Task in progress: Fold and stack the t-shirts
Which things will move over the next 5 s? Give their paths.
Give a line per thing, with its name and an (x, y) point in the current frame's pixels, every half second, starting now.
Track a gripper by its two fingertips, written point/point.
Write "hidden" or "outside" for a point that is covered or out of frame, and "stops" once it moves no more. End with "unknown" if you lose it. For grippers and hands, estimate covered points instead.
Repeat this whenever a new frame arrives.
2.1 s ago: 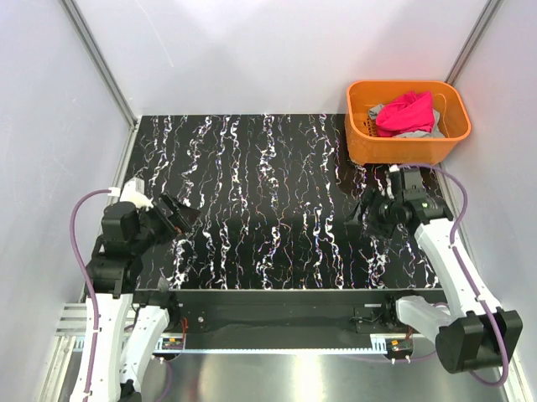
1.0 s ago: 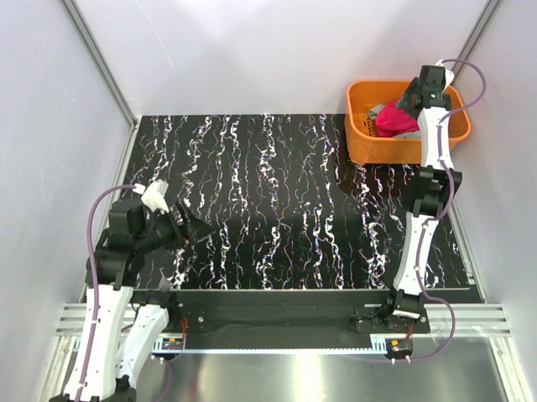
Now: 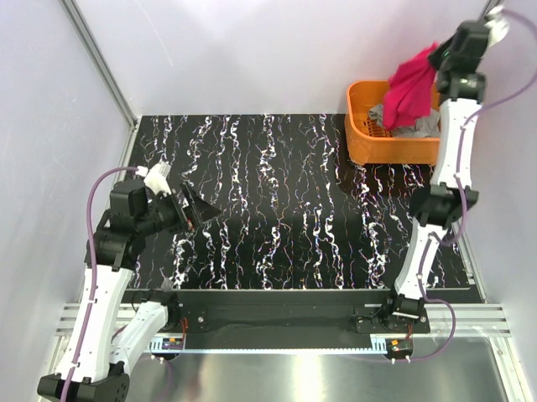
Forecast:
pink-red t-shirt: (409, 90) (403, 93) (281, 216) (294, 237) (297, 241) (297, 241) (297, 241) (297, 241) (297, 241) (295, 233) (269, 190)
robot's left gripper: (200, 218)/(220, 211) (201, 209)/(219, 199) (207, 209)/(224, 198) (230, 229)/(251, 219) (248, 234)/(266, 228) (256, 229)/(262, 227) (258, 228)/(258, 228) (258, 226)/(258, 226) (258, 226)/(258, 226) (253, 220)/(253, 220) (184, 175)/(184, 175)
robot's right gripper: (436, 51)/(436, 51) (379, 31)/(379, 31) (315, 205)/(315, 205) (309, 240)/(326, 250) (297, 198)/(311, 201) (295, 202)/(304, 204) (293, 205)/(303, 207) (288, 206)/(302, 207) (280, 206)/(289, 205) (298, 189)/(298, 189) (358, 143)/(358, 143)

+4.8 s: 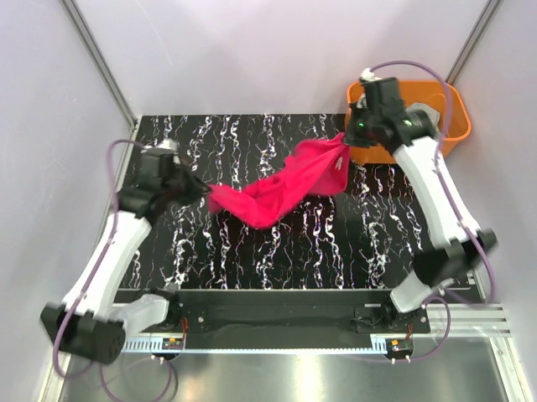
pink-red t-shirt: (284, 183) (249, 206) (257, 231) (275, 213) (245, 196) (245, 190) stops
robot's left gripper: (211, 190)/(211, 190) (153, 204)/(153, 204) (128, 199)/(128, 199) (131, 180)/(131, 180) (147, 175)/(147, 175) (127, 200)/(151, 183) (139, 248)/(148, 235) (147, 245)/(154, 231) (153, 246)/(156, 237) (152, 248)/(156, 240) (154, 245)/(154, 243)
robot's right gripper: (343, 141)/(343, 141) (364, 208)/(364, 208) (393, 193)/(393, 193) (359, 117)/(359, 117) (311, 131)/(311, 131) (305, 155)/(329, 159) (300, 200)/(324, 203) (295, 213)/(317, 216) (295, 209)/(316, 212) (296, 212)/(317, 215) (302, 220)/(322, 227)

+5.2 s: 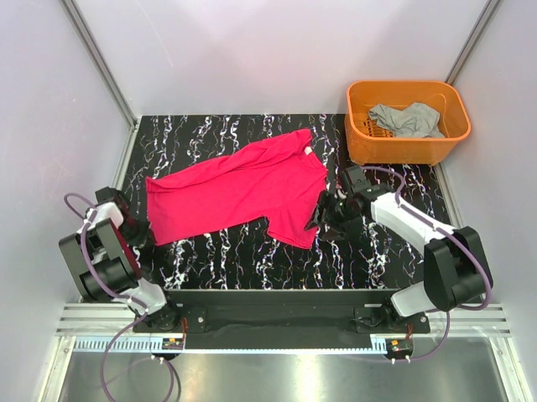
pink-red t-shirt: (245, 190) (245, 190) (245, 190) (245, 190) (247, 182) (252, 143) (249, 142) (245, 200) (253, 222) (257, 223) (271, 190)
robot's left gripper: (154, 243)/(154, 243) (156, 240)/(156, 240) (158, 239)/(158, 239) (157, 238)/(157, 238) (162, 207)/(162, 207) (116, 88)/(116, 88) (53, 43)/(53, 43) (12, 82)/(12, 82) (130, 119)/(130, 119) (170, 161)/(170, 161) (171, 132)/(171, 132)
robot's right gripper: (306, 229)/(321, 238) (311, 244)/(317, 249) (309, 243)/(313, 248) (308, 244)/(308, 244) (327, 191)/(327, 191) (395, 81)/(395, 81) (455, 62)/(455, 62) (512, 141)/(512, 141) (394, 123)/(394, 123) (352, 145)/(352, 145) (354, 98)/(354, 98)

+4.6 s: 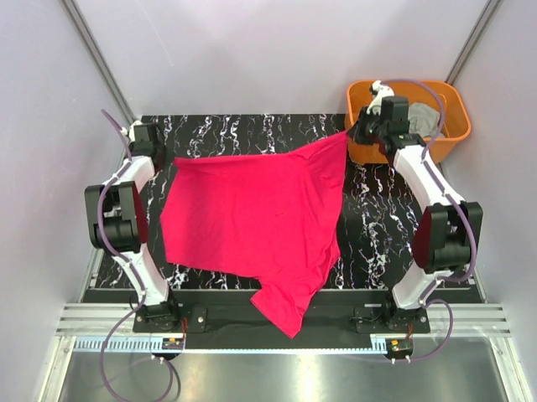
pink-red t-shirt: (258, 223) (276, 178) (249, 110) (246, 189) (255, 233) (262, 240) stops
robot's left gripper: (170, 159)/(170, 159) (170, 111)/(170, 111) (62, 46)/(62, 46) outside (161, 132)/(161, 132) (188, 152)/(188, 152) (193, 152)/(193, 152) (175, 160)/(190, 150) (183, 228)/(193, 223) (183, 247)/(193, 241) (191, 253)/(194, 251)
robot's right gripper: (349, 133)/(349, 133) (361, 88)/(361, 88) (435, 64)/(435, 64) (457, 110)/(457, 110) (372, 143)/(372, 143) (353, 162)/(353, 162) (354, 160)/(354, 160) (353, 155)/(355, 155) (341, 155)/(357, 161) (299, 214)/(316, 215) (304, 223)/(320, 225)

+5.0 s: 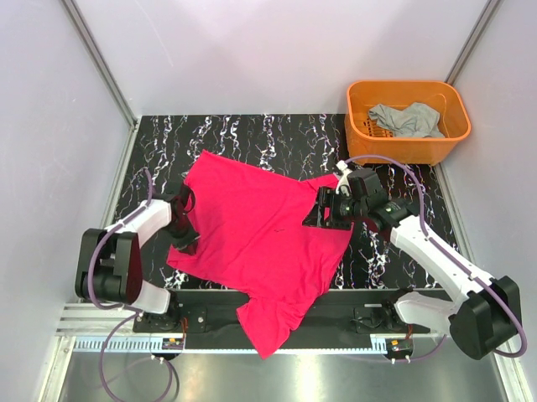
robot's left gripper: (192, 253)/(194, 252) (162, 245)/(162, 245) (138, 242)/(138, 241) (112, 248)/(126, 234) (171, 207)/(185, 197) (191, 179)/(202, 169) (200, 165)/(205, 154) (200, 157)/(204, 145) (200, 158)/(202, 148) (199, 154)/(201, 145) (200, 153)/(201, 150)
robot's right gripper: (304, 223)/(320, 225) (302, 227)/(319, 229) (302, 237)/(318, 239) (307, 230)/(324, 233) (323, 205)/(339, 210) (335, 183)/(352, 187) (340, 167)/(355, 175) (362, 160)/(374, 167) (343, 159)/(358, 167) (337, 170)/(351, 177) (333, 171)/(347, 178)

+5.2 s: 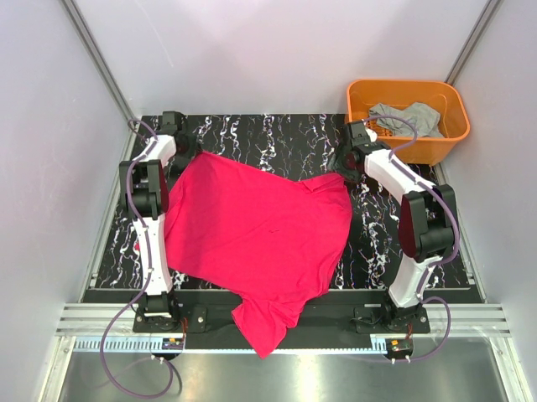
pink-red t-shirt: (253, 240) (246, 244) (244, 244) (243, 244) (243, 243) (244, 241) (246, 238) (244, 242) (243, 247) (242, 249) (240, 250)
robot's left gripper: (200, 152)/(200, 152) (177, 164)/(177, 164) (171, 165)/(171, 165) (171, 165)/(171, 165) (171, 165)/(171, 165) (177, 159)/(177, 159) (183, 155)/(183, 155) (179, 160)/(179, 160) (170, 179)/(170, 179) (168, 182)/(168, 182) (168, 189)/(168, 189)
robot's right gripper: (332, 172)/(345, 178) (322, 174)/(336, 181) (317, 160)/(326, 164) (317, 167)/(326, 171) (322, 169)/(323, 169) (327, 148)/(327, 148) (332, 150)/(332, 150) (329, 178)/(329, 178) (326, 204)/(326, 204) (321, 223)/(321, 223) (320, 229)/(320, 229)

